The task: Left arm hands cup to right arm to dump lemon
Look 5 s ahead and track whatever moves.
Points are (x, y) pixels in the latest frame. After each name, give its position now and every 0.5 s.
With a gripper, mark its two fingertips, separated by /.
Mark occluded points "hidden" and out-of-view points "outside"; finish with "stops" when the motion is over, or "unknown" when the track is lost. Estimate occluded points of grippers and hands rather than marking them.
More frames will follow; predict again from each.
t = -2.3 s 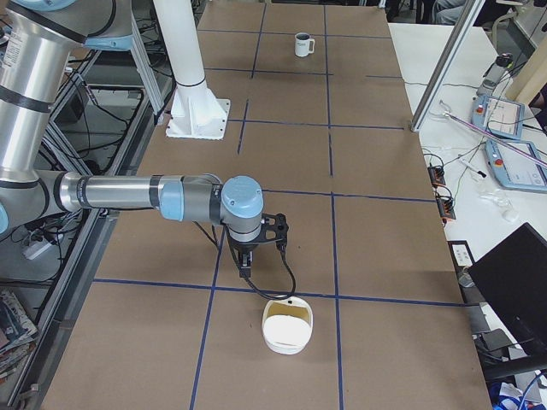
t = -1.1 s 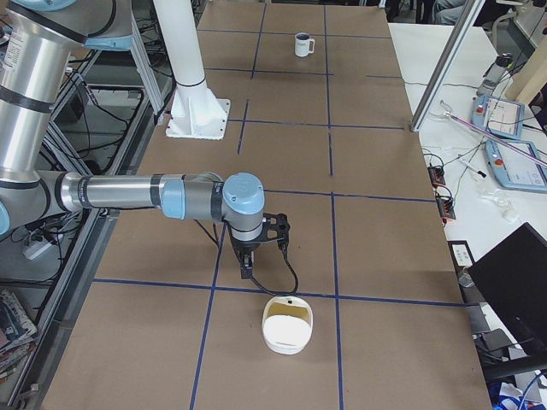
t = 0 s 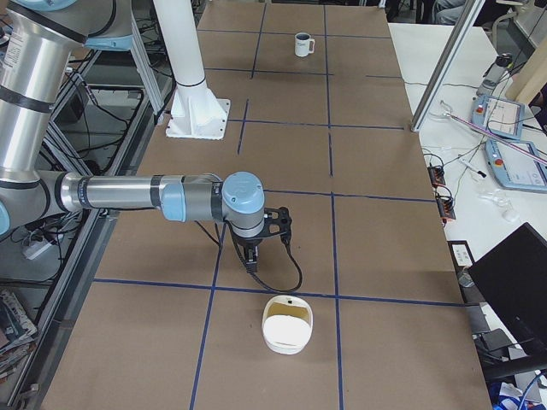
white mug: (303, 44) (303, 44) (303, 44) (303, 44) (304, 46) (309, 59) (314, 72) (317, 84) (309, 94) (302, 99) (296, 98)
robot's left gripper: (295, 0)/(293, 5) (300, 15)/(298, 20) (303, 26)/(301, 32) (300, 35)/(298, 41) (299, 40)/(299, 41) (308, 40)/(308, 40) (311, 60)/(311, 60) (310, 78)/(310, 78) (303, 88)/(303, 88) (291, 95)/(291, 95) (284, 94)/(284, 94)
robot's right gripper: (251, 237)/(254, 266) (254, 235)/(257, 264) (254, 234)/(258, 262) (253, 232)/(258, 260) (261, 219)/(269, 245) (292, 181)/(301, 202) (302, 150)/(312, 166) (291, 120)/(302, 133) (280, 102)/(291, 113) (278, 94)/(288, 104) (278, 94)/(288, 104)

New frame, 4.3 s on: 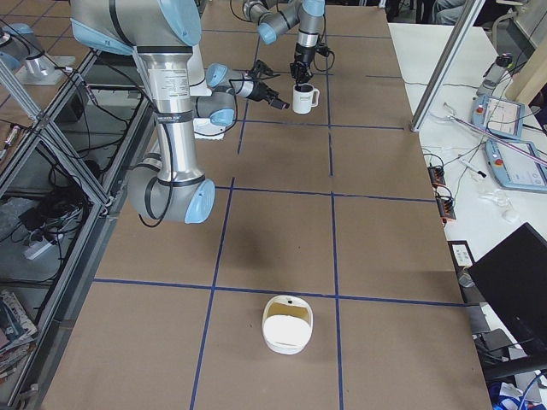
white mug: (304, 99) (298, 99) (292, 98) (286, 97) (286, 99) (286, 101) (288, 110) (302, 146) (315, 182) (317, 213) (306, 238)
robot's left gripper: (296, 92)/(296, 93) (287, 95)/(287, 95) (281, 93)/(282, 93) (277, 90)/(278, 90) (274, 87)/(278, 90) (279, 73)/(290, 79) (287, 67)/(299, 72) stops
robot's right gripper: (278, 96)/(288, 107) (278, 93)/(288, 103) (278, 95)/(288, 105) (280, 97)/(289, 107) (281, 99)/(290, 108) (281, 103)/(289, 112) (293, 122)/(298, 135) (316, 154)/(318, 172) (323, 178)/(320, 201) (313, 207)/(303, 232) (308, 243)/(292, 264)

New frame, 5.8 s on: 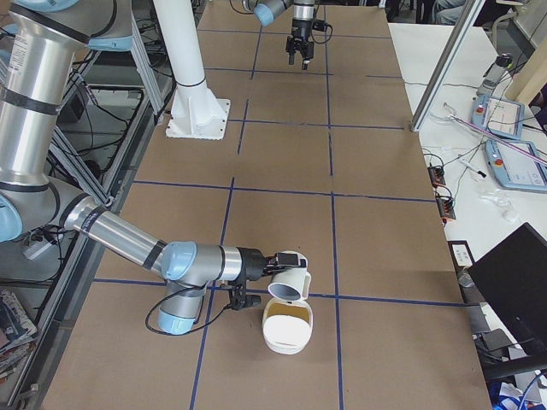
white mug: (290, 277) (297, 277) (298, 279) (299, 281) (301, 278) (305, 269) (309, 254) (323, 223) (340, 187) (333, 150) (326, 113)
yellow lemon: hidden (286, 301) hidden hidden hidden hidden hidden hidden (301, 319) stops
robot's left gripper: (291, 67)/(303, 71) (290, 64)/(302, 68) (291, 61)/(303, 64) (292, 58)/(304, 61) (292, 57)/(305, 61) (293, 57)/(305, 61) (293, 57)/(305, 60) (293, 57)/(305, 60) (298, 53)/(310, 56) (303, 49)/(316, 51) (308, 47)/(320, 49)
robot's right gripper: (307, 266)/(288, 270) (313, 270)/(295, 265) (307, 277)/(290, 266) (306, 279)/(290, 264) (322, 283)/(305, 265) (323, 280)/(306, 262) (325, 247)/(306, 237) (338, 212)/(317, 212) (357, 163)/(337, 175) (360, 117)/(345, 138) (338, 95)/(332, 116)

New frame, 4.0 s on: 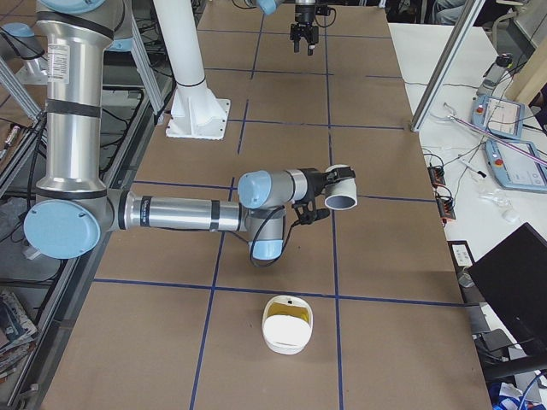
white mug: (340, 188) (333, 151) (327, 114) (320, 86) (314, 84) (307, 82) (306, 81) stops
robot's left gripper: (298, 53)/(310, 56) (303, 49)/(316, 51) (308, 47)/(320, 49) (309, 49)/(321, 52) (308, 46)/(320, 50) (307, 52)/(316, 58) (300, 60)/(306, 66) (297, 64)/(302, 69) (297, 66)/(300, 71) stops
robot's right gripper: (357, 164)/(337, 175) (360, 117)/(345, 138) (338, 95)/(332, 116) (314, 86)/(312, 102) (305, 90)/(305, 103) (303, 86)/(305, 97) (302, 85)/(305, 95) (302, 84)/(306, 94) (301, 84)/(305, 93) stops

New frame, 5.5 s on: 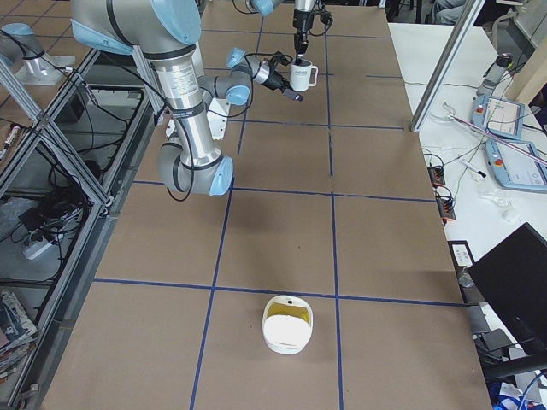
white mug: (302, 75) (299, 64) (297, 52) (295, 40) stops
robot's left gripper: (297, 63)/(298, 64) (301, 45)/(301, 45) (298, 39)/(298, 39) (293, 31)/(293, 31) (296, 28)/(296, 29) (300, 30)/(299, 31) (297, 30)/(297, 31) (297, 24)/(298, 30) (304, 10)/(302, 17) outside/(304, 0) outside
robot's right gripper: (296, 91)/(302, 100) (295, 89)/(301, 98) (298, 92)/(306, 104) (308, 111)/(316, 126) (312, 148)/(319, 166) (307, 169)/(313, 192) (306, 170)/(311, 193) (303, 173)/(308, 196) (289, 195)/(291, 220) (278, 224)/(279, 252) (269, 238)/(267, 267)

